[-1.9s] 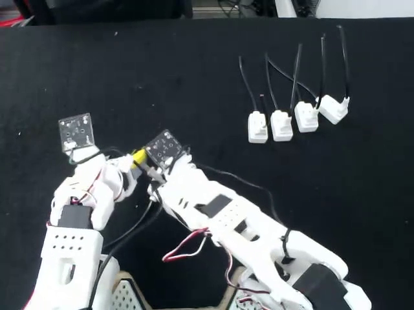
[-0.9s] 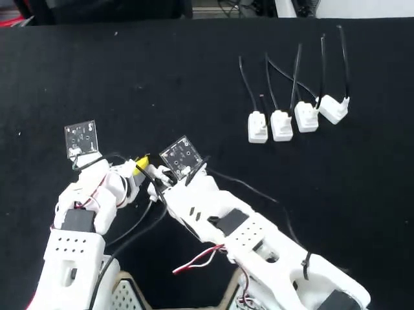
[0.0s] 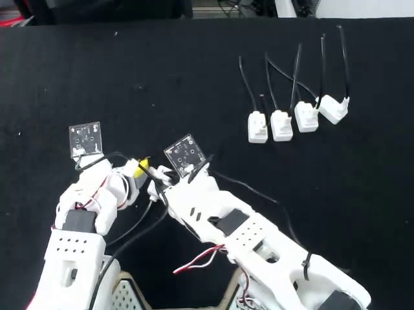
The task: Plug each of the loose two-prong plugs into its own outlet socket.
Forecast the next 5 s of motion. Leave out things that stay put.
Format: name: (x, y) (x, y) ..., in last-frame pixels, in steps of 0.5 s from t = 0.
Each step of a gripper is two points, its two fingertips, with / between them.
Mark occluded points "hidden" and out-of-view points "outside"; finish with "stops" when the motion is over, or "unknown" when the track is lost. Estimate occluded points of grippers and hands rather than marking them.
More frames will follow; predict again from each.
white two-prong plug: (159, 174) (171, 178) (169, 172) (168, 169) hidden hidden hidden hidden hidden hidden hidden
left gripper: (149, 158)/(118, 166) (127, 151)/(94, 163) (120, 173)/(88, 182) (115, 185)/(85, 193) stops
right gripper: (157, 179)/(164, 170) (169, 183)/(175, 174) (167, 177)/(174, 169) (165, 170)/(173, 163) (168, 162)/(176, 156) (171, 160)/(179, 154) (167, 169)/(175, 162) (163, 165)/(171, 158) (162, 162)/(169, 155) (161, 167)/(168, 161) (160, 172)/(167, 166)

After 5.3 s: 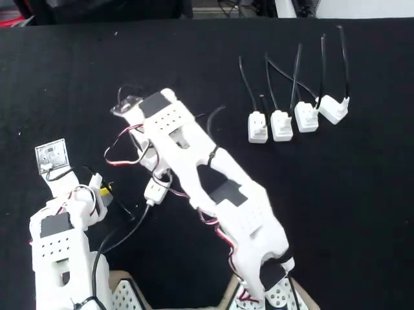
white outlet socket with black cord: (158, 189) (152, 184) (146, 180) (142, 177) stops
left gripper: (112, 185)/(82, 193) (112, 185)/(82, 193) (112, 185)/(82, 193) (111, 185)/(80, 193) (106, 185)/(76, 194) (106, 185)/(76, 194) (106, 185)/(76, 194) (106, 185)/(76, 194) (106, 185)/(76, 194) (106, 160)/(71, 169) (129, 134)/(91, 142)
right gripper: (159, 176)/(167, 169) (158, 175)/(166, 169) (158, 175)/(165, 168) (157, 174)/(165, 168) (158, 176)/(165, 169) (162, 180)/(170, 174) (164, 173)/(171, 167) (165, 166)/(173, 160) (166, 162)/(173, 156) (161, 163)/(169, 156) (154, 164)/(162, 157)

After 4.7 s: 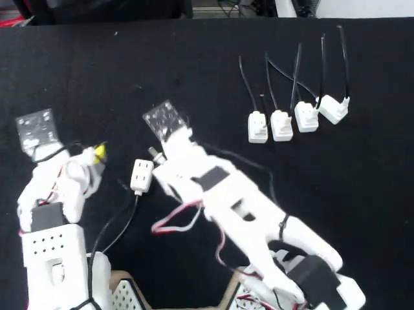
white two-prong plug: (159, 158) (153, 158) (156, 159) (153, 162) (151, 166) (150, 168) (149, 169) (150, 172) (159, 187) (168, 202) (166, 201)
left gripper: (105, 143)/(68, 152) (145, 128)/(106, 134) (145, 137)/(108, 146) (144, 117)/(102, 122) (146, 133)/(107, 141) (146, 140)/(108, 149) (146, 143)/(108, 150) (143, 146)/(106, 153) (131, 152)/(96, 161) (119, 158)/(87, 169) (119, 158)/(87, 169)
right gripper: (158, 164)/(166, 156) (152, 164)/(160, 157) (155, 165)/(162, 158) (152, 169)/(160, 161) (150, 172)/(157, 165) (148, 174)/(156, 166) (148, 174)/(156, 167) (149, 178)/(157, 171) (158, 193)/(165, 185) (166, 208)/(173, 200) (165, 207)/(172, 199)

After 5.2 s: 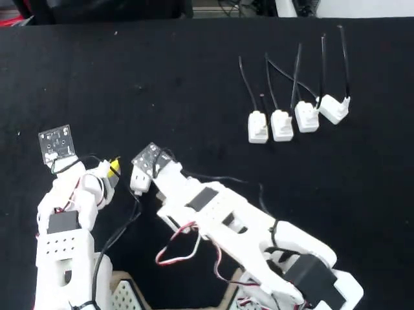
white two-prong plug: (166, 201) (175, 189) (177, 172) (179, 158) hidden hidden hidden hidden hidden hidden hidden
right gripper: (164, 207)/(171, 198) (173, 194)/(181, 187) (175, 177)/(183, 169) (176, 164)/(184, 157) (172, 169)/(180, 162) (169, 175)/(177, 168) (167, 177)/(175, 170) (168, 174)/(175, 167) (166, 178)/(174, 170) (157, 189)/(165, 182) (157, 192)/(165, 185)

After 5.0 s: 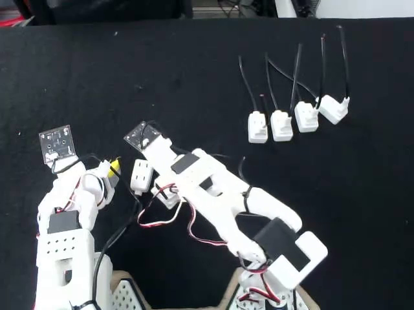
white two-prong plug: hidden hidden hidden hidden hidden hidden hidden hidden hidden (167, 168) (157, 169)
left gripper: (119, 158)/(87, 169) (119, 158)/(87, 169) (119, 158)/(87, 169) (119, 158)/(87, 169) (119, 158)/(87, 169) (118, 158)/(86, 169) (112, 158)/(80, 170) (111, 158)/(79, 170) (111, 158)/(79, 170) (116, 156)/(84, 168) (141, 148)/(107, 157)
right gripper: (157, 192)/(165, 185) (161, 182)/(169, 175) (164, 178)/(172, 171) (156, 189)/(164, 182) (168, 181)/(175, 174) (183, 156)/(190, 150) (178, 155)/(185, 148) (169, 163)/(177, 156) (166, 170)/(174, 163) (166, 173)/(173, 166) (155, 175)/(163, 167)

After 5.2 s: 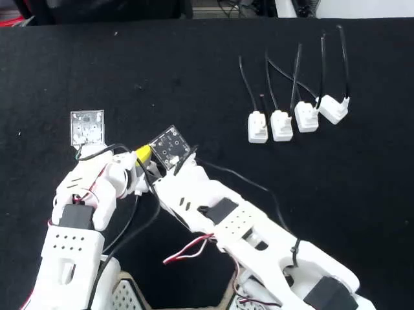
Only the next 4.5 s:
left gripper: (151, 145)/(116, 152) (140, 149)/(105, 157) (128, 153)/(95, 162) (116, 169)/(84, 178) (105, 189)/(75, 197) (105, 189)/(75, 197) (104, 189)/(75, 197) (102, 191)/(72, 200) stops
right gripper: (151, 175)/(159, 167) (155, 176)/(163, 168) (159, 177)/(167, 169) (154, 174)/(161, 166) (144, 168)/(150, 160) (141, 164)/(144, 155) (140, 169)/(143, 160) (142, 170)/(144, 160) (143, 165)/(145, 155) (142, 156)/(145, 146)

